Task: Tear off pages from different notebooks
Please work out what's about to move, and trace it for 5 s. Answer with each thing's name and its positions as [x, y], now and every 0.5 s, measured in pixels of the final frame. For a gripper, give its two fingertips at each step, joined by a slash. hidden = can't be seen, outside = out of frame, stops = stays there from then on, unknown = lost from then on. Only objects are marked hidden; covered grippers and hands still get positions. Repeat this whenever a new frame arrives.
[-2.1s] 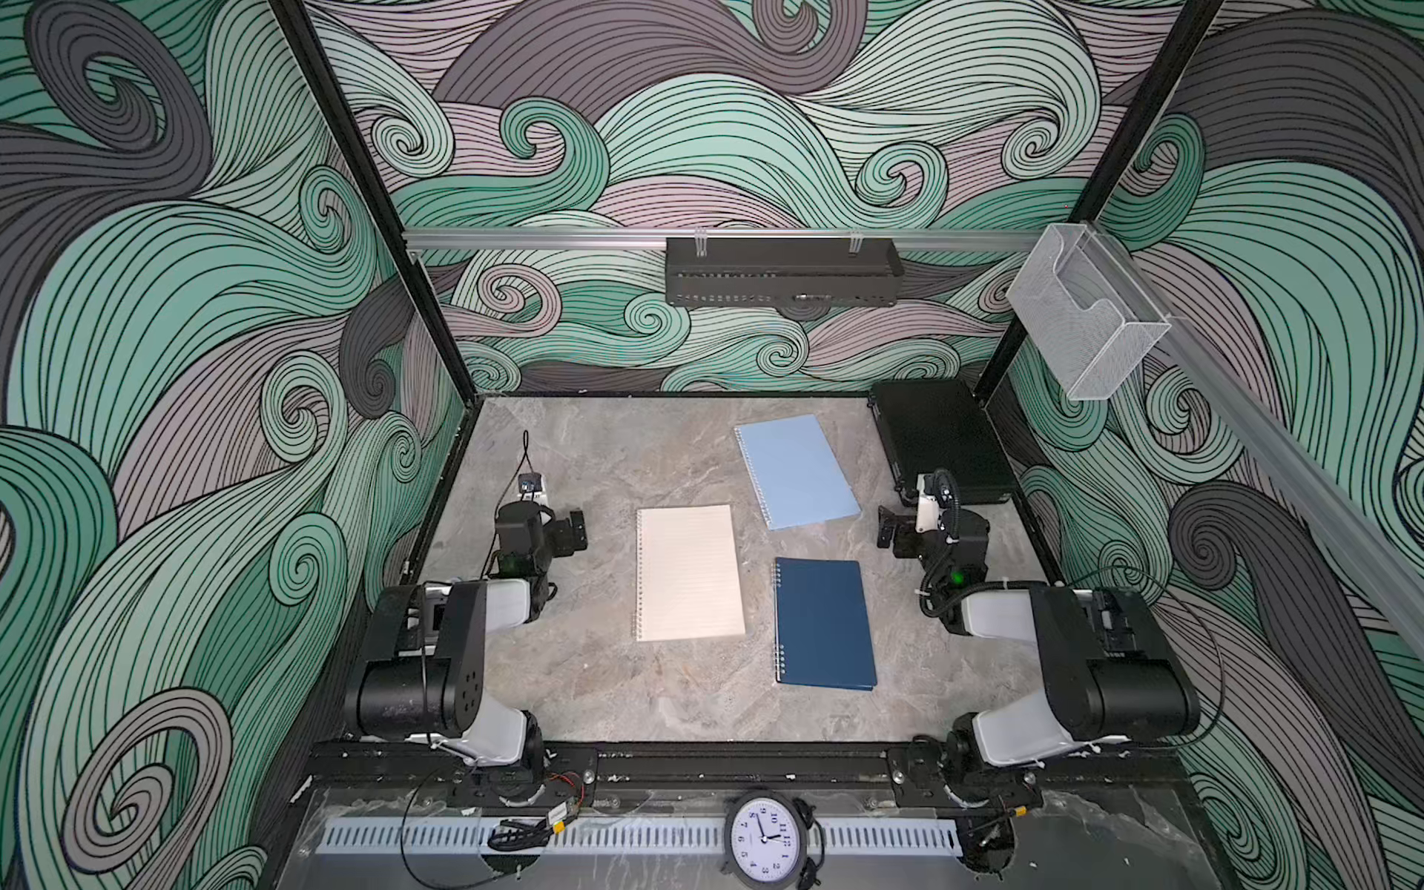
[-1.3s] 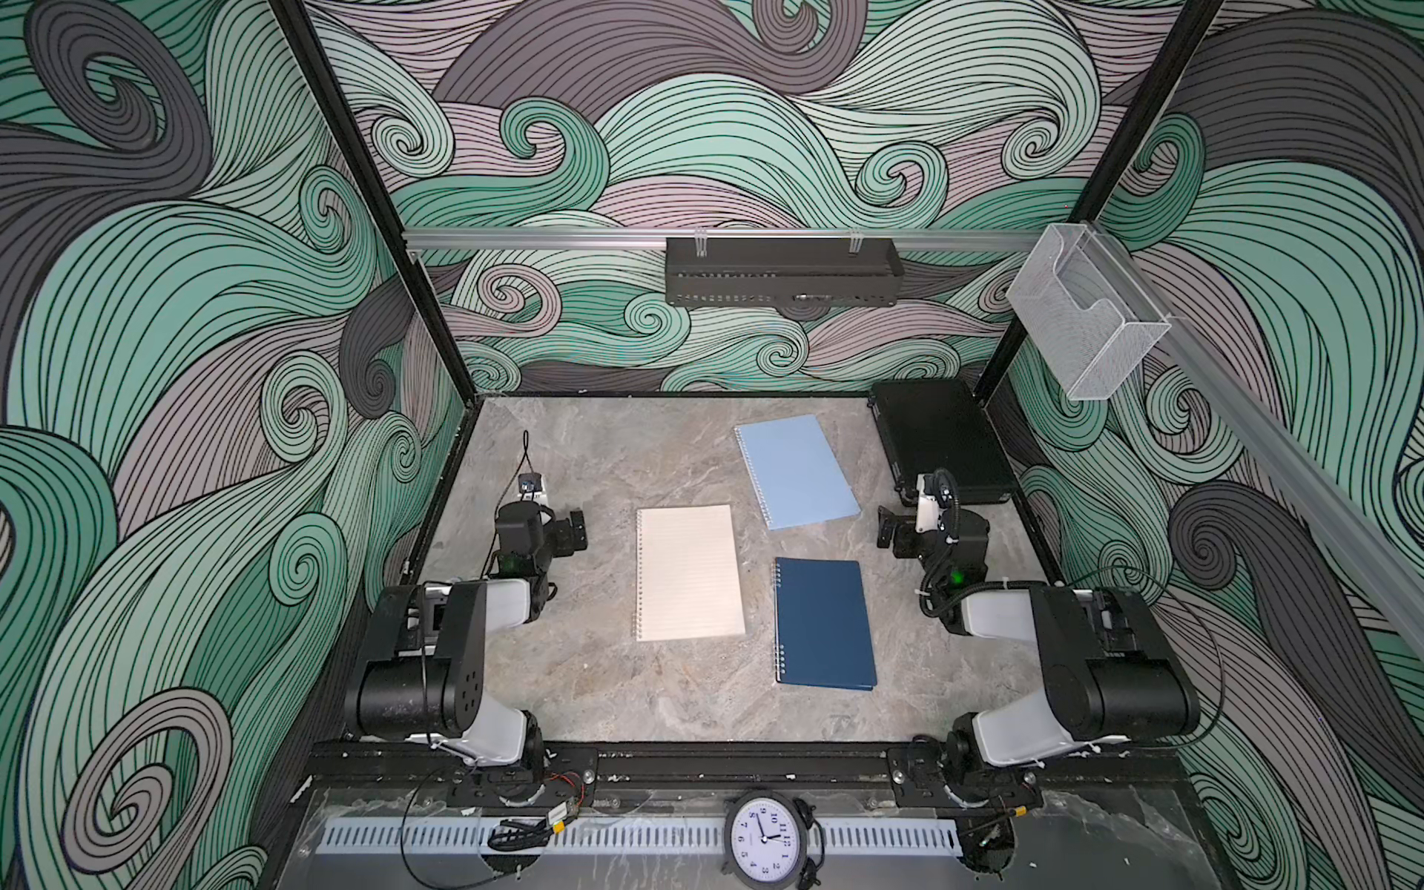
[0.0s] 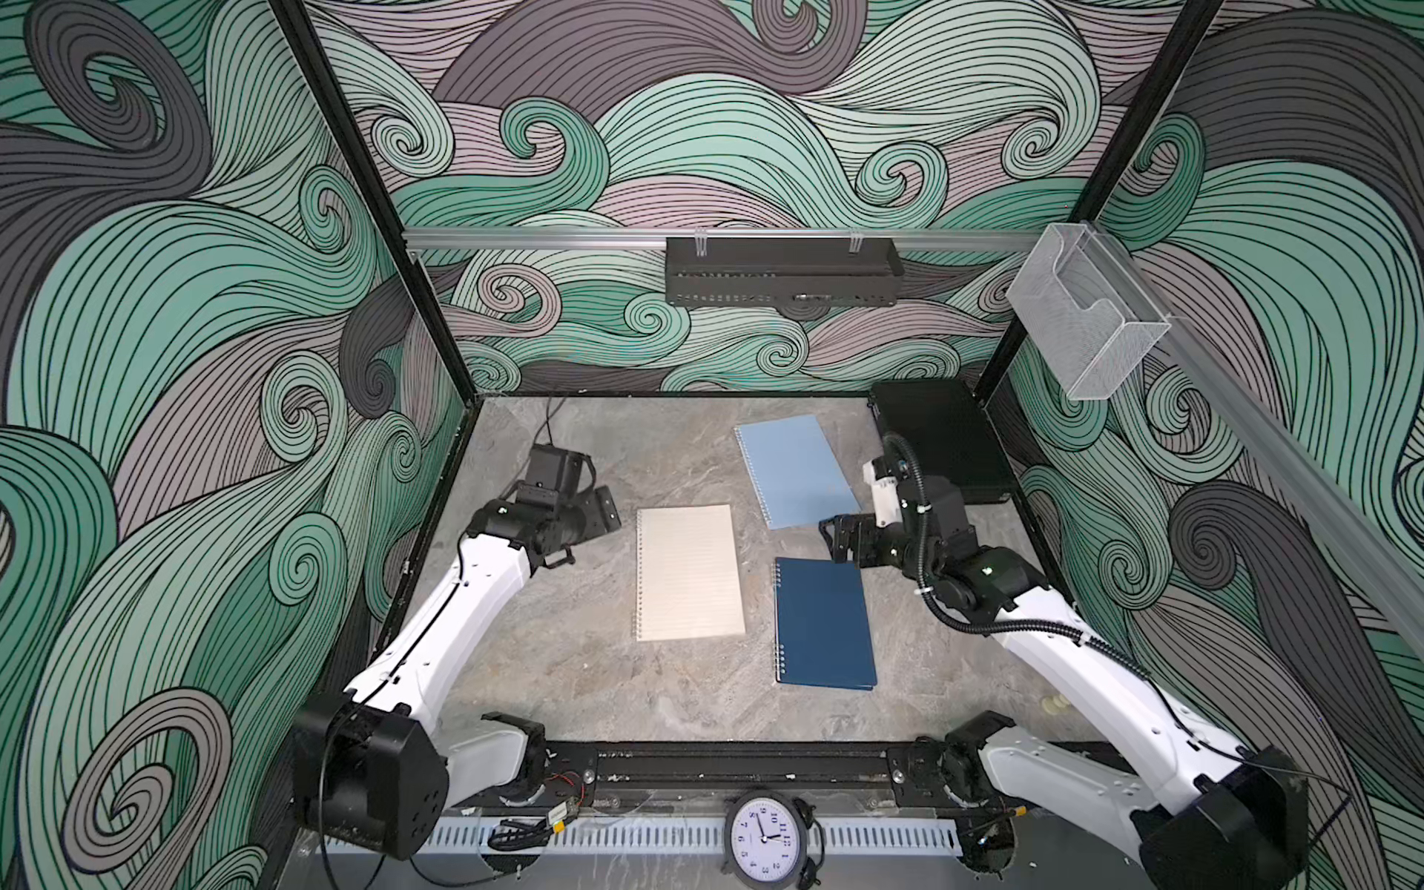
dark blue spiral notebook: [823, 623] [823, 623] [823, 623] [823, 623] [848, 627] [861, 630] stops
robot's left gripper: [560, 524]/[608, 505] [590, 602]/[633, 584] [611, 603]/[642, 590] [624, 605]/[651, 593] [635, 603]/[658, 594] [646, 607]/[663, 601] [657, 607]/[672, 602] [659, 607]/[671, 603] [661, 606]/[671, 603] [662, 602]/[673, 598] [588, 546]/[614, 535]
robot's right gripper: [823, 522]/[873, 519] [772, 586]/[807, 583] [733, 579]/[764, 578] [733, 595]/[765, 595] [757, 627]/[792, 626] [754, 603]/[785, 602] [743, 578]/[769, 579] [738, 579]/[759, 579] [738, 568]/[752, 568] [742, 573]/[744, 573] [676, 574]/[702, 567]

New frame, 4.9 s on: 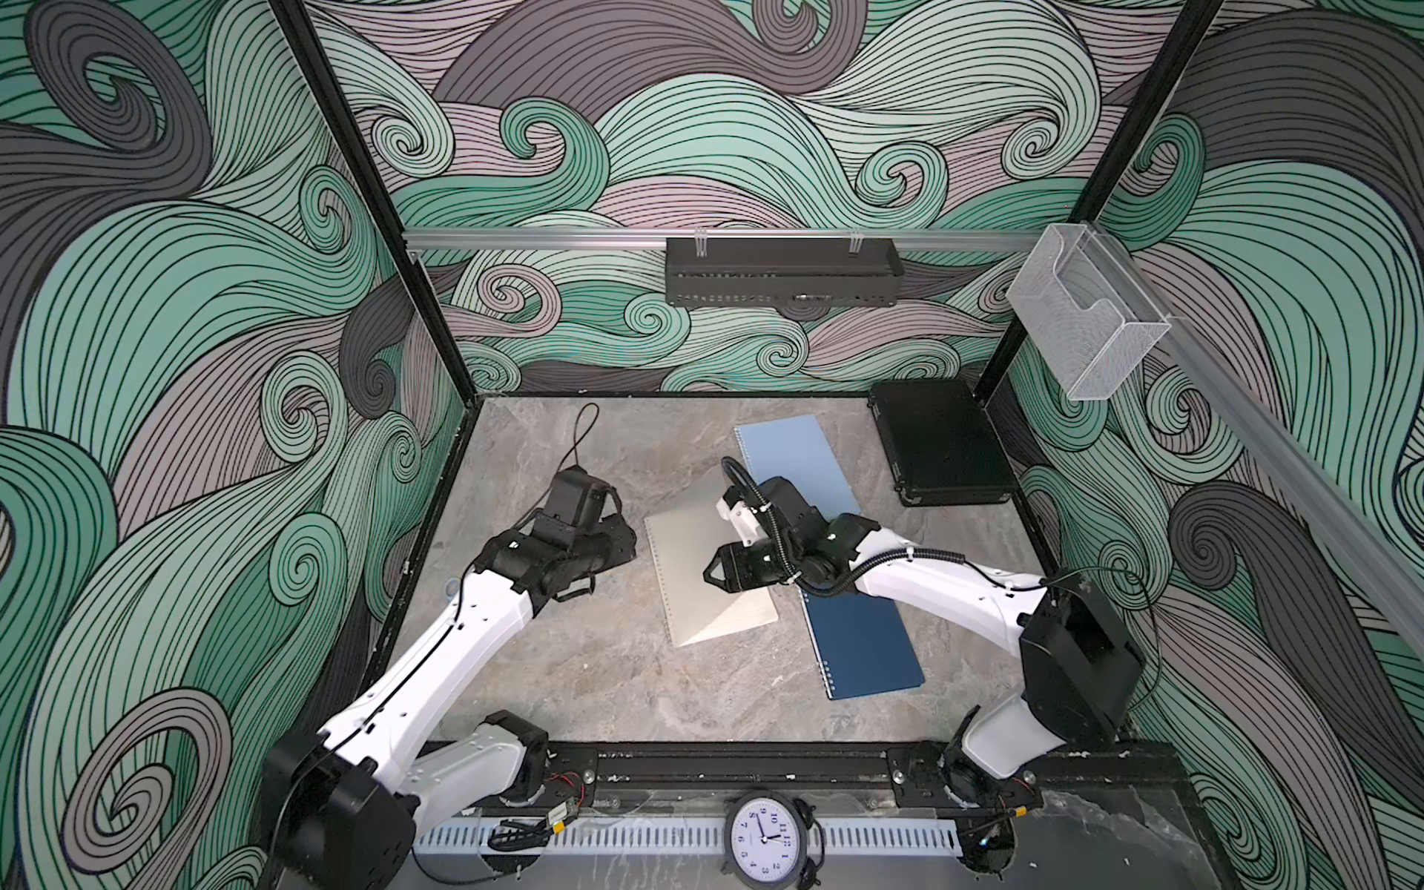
robot's left gripper: [614, 545]/[636, 537] [541, 561]/[571, 547] [543, 565]/[574, 551] [599, 571]/[623, 562] [639, 596]/[661, 590] [644, 607]/[665, 601] [653, 600]/[673, 596] [678, 578]/[702, 577] [688, 579]/[720, 582] [692, 594]/[719, 600] [697, 597]/[704, 599]
robot's right gripper: [707, 577]/[726, 574] [611, 604]/[645, 585] [629, 606]/[672, 579] [710, 564]/[752, 550] [742, 595]/[771, 588] [735, 603]/[761, 596] [710, 628]/[733, 620] [746, 575]/[781, 571] [775, 588]/[814, 586] [769, 592]/[808, 591] [763, 591]/[802, 591]

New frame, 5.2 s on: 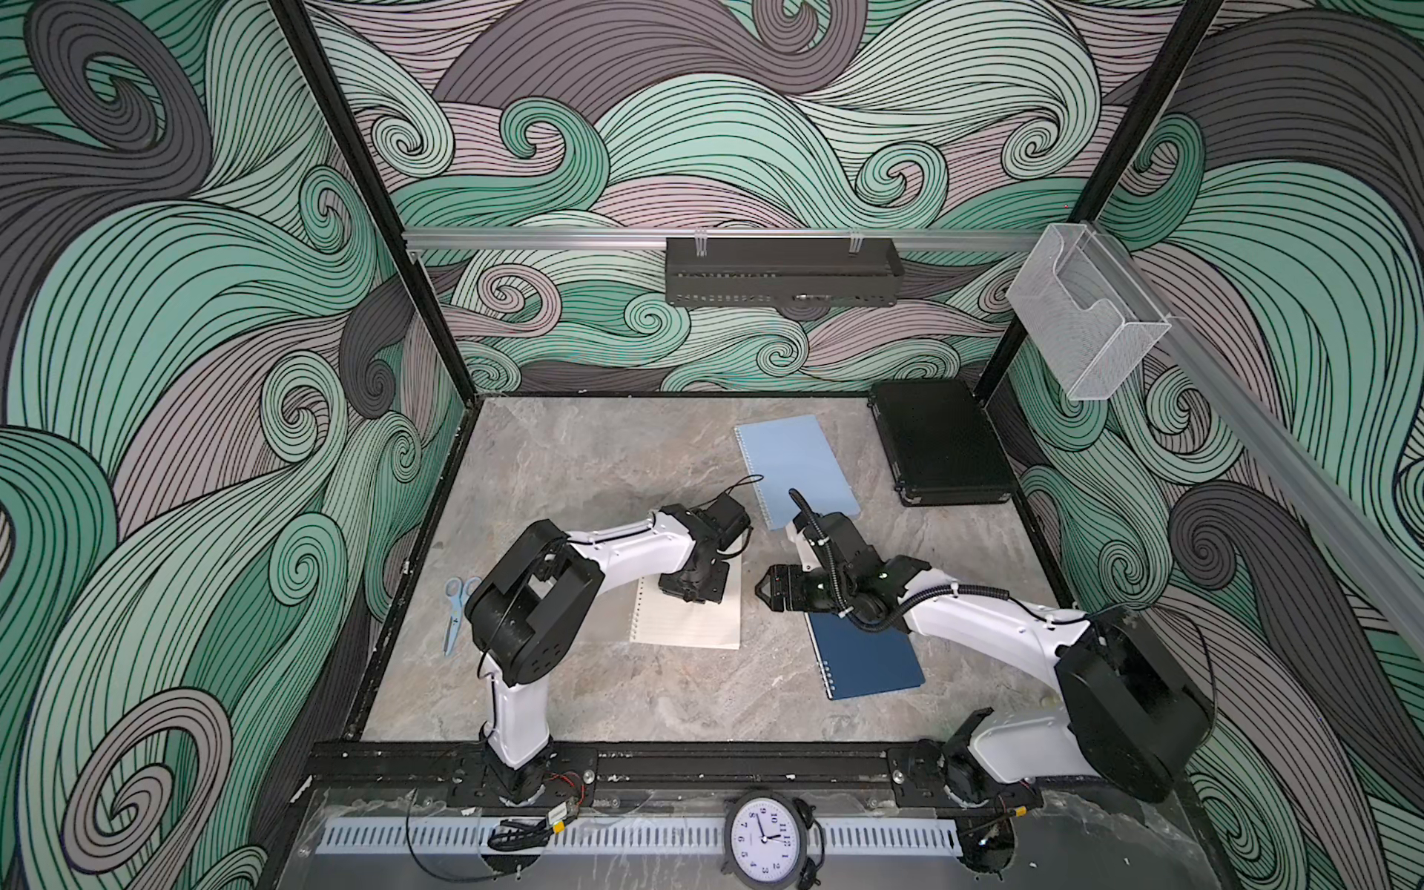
cream spiral notebook: [688, 578] [688, 578] [688, 578] [709, 573] [718, 571] [699, 576] stops
robot's left gripper: [697, 600]/[699, 601] [696, 602]/[697, 602] [696, 602]/[697, 602] [717, 598]/[718, 598] [727, 592]/[727, 592] [690, 590]/[710, 594] [663, 573]/[706, 580] [676, 565]/[726, 572] [688, 572]/[729, 582] [696, 578]/[717, 583] [707, 574]/[707, 574]
robot's right gripper: [757, 590]/[794, 592] [737, 584]/[767, 590] [724, 581]/[751, 591] [731, 574]/[754, 587] [750, 558]/[774, 573] [743, 586]/[770, 598] [752, 586]/[782, 597] [766, 575]/[798, 587] [766, 576]/[798, 588] [758, 576]/[786, 591] [751, 571]/[775, 586]

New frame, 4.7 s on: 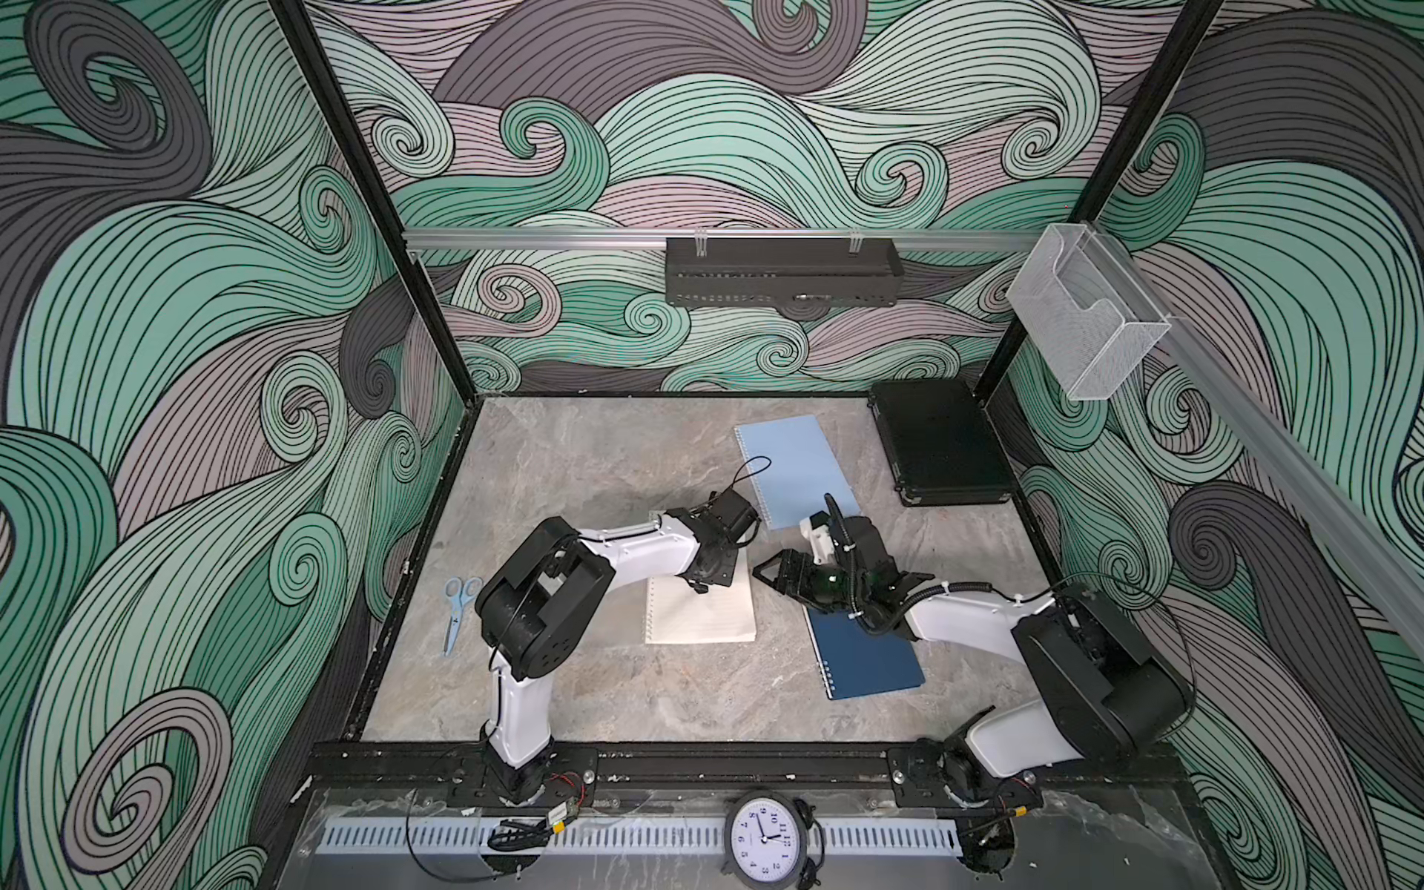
cream spiral notebook: [699, 576] [712, 565] [725, 559] [734, 556] stops
robot's left gripper: [704, 578]/[705, 578] [714, 569]/[715, 569] [725, 564]/[726, 564] [735, 563]/[735, 563] stops
robot's right gripper: [755, 572]/[781, 588] [748, 565]/[769, 579] [749, 565]/[769, 578] [762, 550]/[785, 563] [762, 537]/[788, 550] [762, 542]/[790, 557] [772, 564]/[803, 581] [774, 574]/[804, 592] [764, 574]/[793, 592] stops

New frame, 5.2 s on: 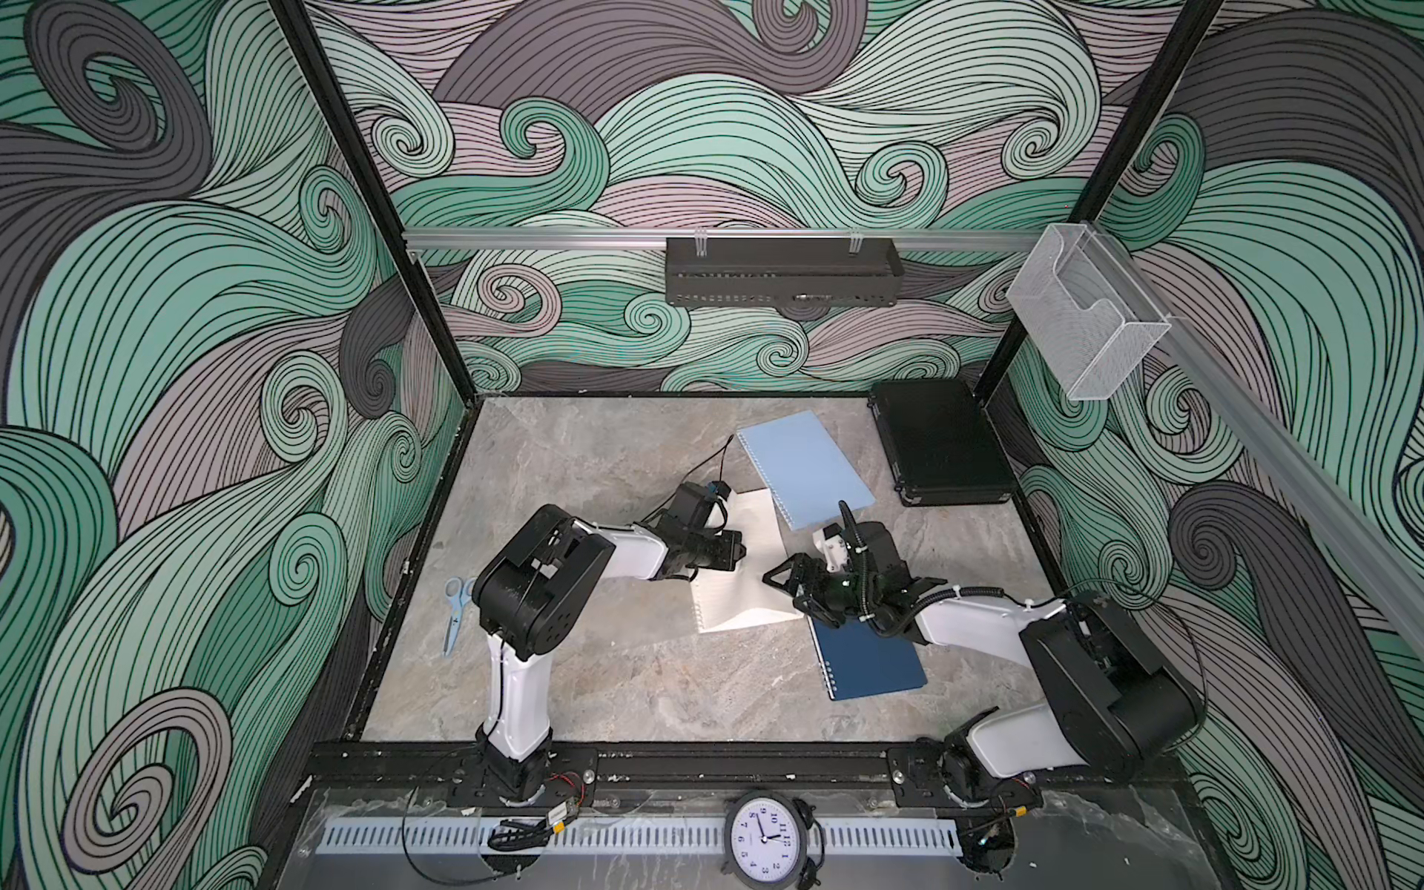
robot's left gripper: [741, 565]/[741, 565] [742, 565]/[742, 565] [742, 565]/[742, 565] [742, 565]/[742, 565] [742, 565]/[742, 565] [739, 560]/[739, 560] [703, 565]/[721, 567] [656, 580]/[676, 578] [650, 571]/[666, 568] [652, 552]/[665, 550] [652, 552]/[664, 550]
robot's right gripper: [764, 579]/[792, 603] [759, 574]/[785, 598] [751, 556]/[776, 578] [748, 562]/[774, 576] [750, 553]/[772, 564] [750, 556]/[766, 565] [746, 564]/[759, 571] [739, 556]/[761, 565] [737, 539]/[757, 548] [737, 534]/[755, 544] [736, 517]/[758, 532]

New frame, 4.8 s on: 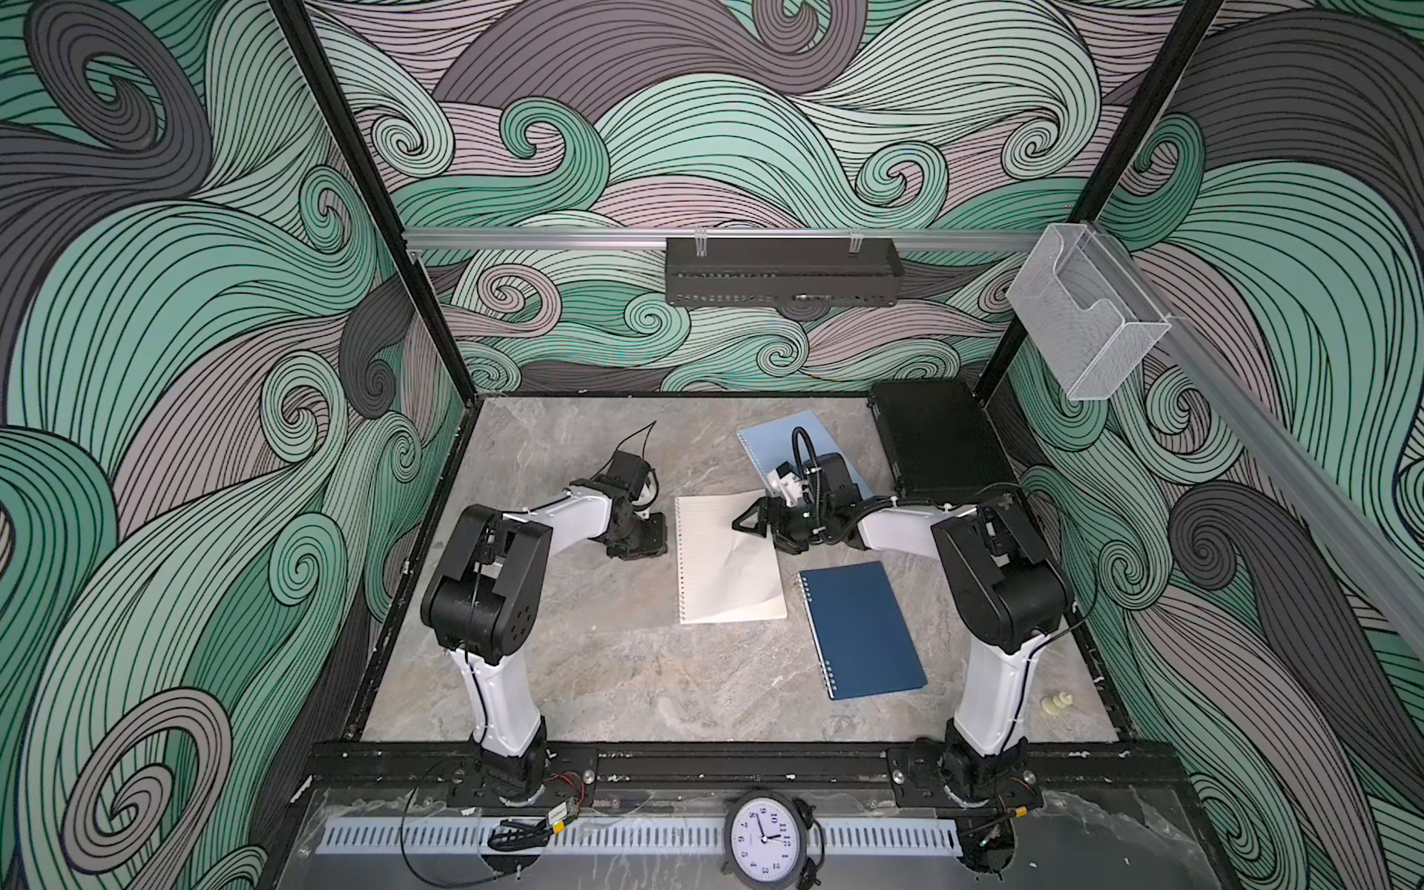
robot's left gripper: [652, 552]/[665, 550] [653, 552]/[665, 550] [651, 552]/[663, 550] [642, 552]/[654, 550] [629, 554]/[642, 551] [639, 520]/[652, 517] [646, 524]/[656, 521] [648, 523]/[649, 522] [646, 520]/[647, 520] [635, 533]/[635, 533] [632, 541]/[632, 540]
robot's right gripper: [734, 525]/[756, 538] [732, 499]/[753, 514] [732, 497]/[746, 504] [718, 502]/[723, 503] [708, 515]/[710, 515] [712, 517]/[713, 517] [708, 523]/[709, 522] [686, 552]/[687, 550] [693, 540]/[694, 539] [714, 513]/[715, 512] [695, 505]/[709, 498]

